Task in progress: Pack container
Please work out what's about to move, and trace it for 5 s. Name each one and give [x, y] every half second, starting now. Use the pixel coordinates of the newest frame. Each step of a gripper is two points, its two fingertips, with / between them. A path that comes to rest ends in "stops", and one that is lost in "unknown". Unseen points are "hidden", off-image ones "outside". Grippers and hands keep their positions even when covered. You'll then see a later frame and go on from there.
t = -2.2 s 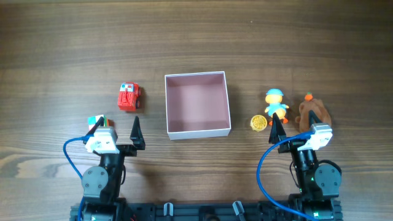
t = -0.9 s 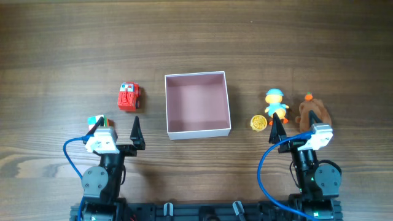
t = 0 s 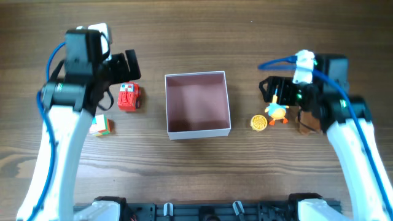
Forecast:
white box with pink interior: [198, 105] [198, 105] [198, 105] [198, 105] [198, 105] [198, 105] [198, 105] [197, 104] [194, 97] [190, 98] [190, 98]
red toy truck: [129, 96] [129, 96] [129, 96] [129, 96] [129, 96] [129, 95] [130, 93] [189, 83] [176, 90] [179, 93] [179, 94]
robot's left gripper: [101, 65]/[135, 60] [113, 87]/[143, 85] [111, 97]/[139, 94] [112, 94]/[140, 92] [118, 99]/[137, 98] [122, 97]/[134, 96] [125, 93]/[137, 92] [183, 85]/[195, 86] [170, 90]/[182, 90] [165, 91]/[185, 91] [190, 92]/[198, 93]
robot's right gripper: [261, 85]/[290, 86] [262, 94]/[291, 99] stops

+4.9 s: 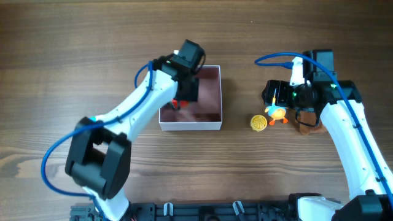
red toy truck: [179, 94] hidden [174, 91] hidden [173, 91] [172, 90] hidden [172, 90] stops
multicoloured puzzle cube: [99, 125] [99, 125] hidden [99, 125] hidden [99, 125] [99, 125] [99, 125] [99, 125] [102, 126] [122, 105]
robot's left gripper: [176, 92]/[192, 94] [195, 102]/[195, 102] [183, 96]/[183, 96] [196, 87]/[196, 87] [185, 79]/[185, 79] [178, 79]/[182, 80] [187, 75]/[197, 80] [71, 113]/[104, 95] [86, 133]/[112, 116] [93, 128]/[112, 118] [98, 128]/[109, 122]

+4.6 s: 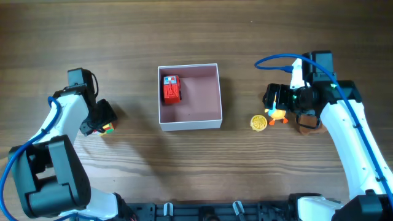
multicoloured puzzle cube: [103, 126] [127, 100] [152, 75] hidden hidden [190, 88] stops
yellow toy duck with blue cap: [276, 107] [276, 107] [276, 107] [276, 107] [276, 107] [276, 107] [276, 107] [276, 107] [276, 107] [275, 107] [273, 93]
robot's left gripper: [95, 128]/[111, 120] [98, 128]/[110, 122] [145, 75]/[160, 74] [184, 92]/[197, 93] [185, 84]/[198, 85] [183, 82]/[200, 84] [137, 76]/[166, 73] [88, 97]/[117, 81] stops
robot's right gripper: [265, 99]/[294, 104] [265, 99]/[294, 104] [265, 95]/[294, 100] [265, 95]/[294, 100] [265, 95]/[294, 100] [265, 96]/[294, 100] [278, 83]/[312, 88] [271, 86]/[302, 90] [260, 102]/[287, 105] [263, 106]/[281, 108] [271, 107]/[272, 107]

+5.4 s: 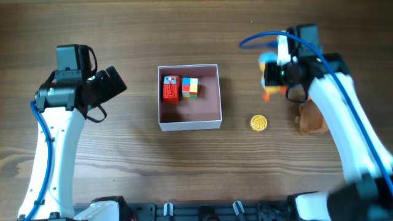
white box with pink interior: [190, 97] [190, 97] [192, 98] [197, 98] [197, 98] [199, 98] stops
red toy truck: [171, 90] [172, 90] [173, 91] [178, 91] [178, 91] [180, 91] stops
multicoloured puzzle cube: [190, 88] [191, 88] [191, 88] [194, 88] [195, 87] [196, 86] [198, 84] stops
yellow toy duck with blue cap: [271, 76] [223, 67] [212, 85] [207, 98] [205, 98] [207, 97] [211, 96] [214, 93] stops
robot's right gripper: [269, 75]/[270, 75] [215, 74]/[215, 74] [212, 85]/[213, 86] [201, 85]/[219, 87] [214, 95]/[214, 95] [214, 101]/[214, 101] [217, 92]/[217, 92] [218, 79]/[219, 79] [218, 78]/[224, 77] [315, 96]/[349, 110] [300, 110]/[327, 118]

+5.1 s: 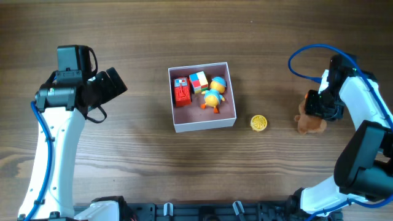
white box with pink interior: [202, 97] [202, 97] [202, 97] [202, 101] [203, 107] stops
red toy truck: [182, 91] [182, 91] [182, 91] [183, 95] [184, 101] stops
multicoloured puzzle cube: [198, 82] hidden hidden hidden [200, 91] [200, 91] [200, 91] [200, 91] hidden [200, 91] [200, 91]
yellow toy duck with blue cap: [214, 95] hidden hidden hidden hidden hidden hidden hidden hidden [217, 103] [217, 103]
brown plush animal: [311, 115] [267, 114] [222, 113] [198, 116] [198, 123] stops
robot's right gripper: [307, 113]/[320, 116] [282, 75]/[284, 75] [198, 105]/[199, 102] [195, 123]/[201, 106] [204, 136]/[208, 112] [201, 120]/[201, 120] [197, 124]/[197, 124] [195, 124]/[195, 124] [197, 117]/[198, 115] [271, 71]/[305, 81] [247, 115]/[275, 122]

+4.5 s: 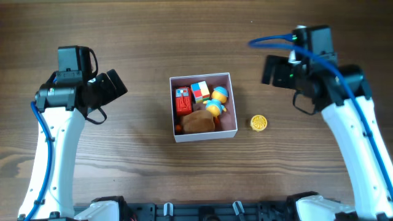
small yellow disc: [259, 123] [259, 123] [259, 123] [259, 105] [259, 84] hidden hidden [209, 101] stops
robot's left gripper: [91, 102]/[120, 86] [91, 102]/[120, 86] [91, 102]/[120, 86] [91, 102]/[120, 86] [91, 102]/[120, 86] [91, 101]/[120, 85] [91, 101]/[120, 85] [91, 101]/[120, 86] [117, 82]/[150, 78] [106, 130]/[139, 126] [105, 132]/[138, 128]
robot's right gripper: [268, 69]/[302, 76] [248, 114]/[275, 121] [243, 119]/[270, 126] [249, 121]/[264, 126] [252, 115]/[266, 118] [204, 96]/[216, 89] [201, 104]/[219, 94] [231, 50]/[265, 45] [289, 44]/[325, 49] [288, 120]/[321, 128] [294, 113]/[308, 138]

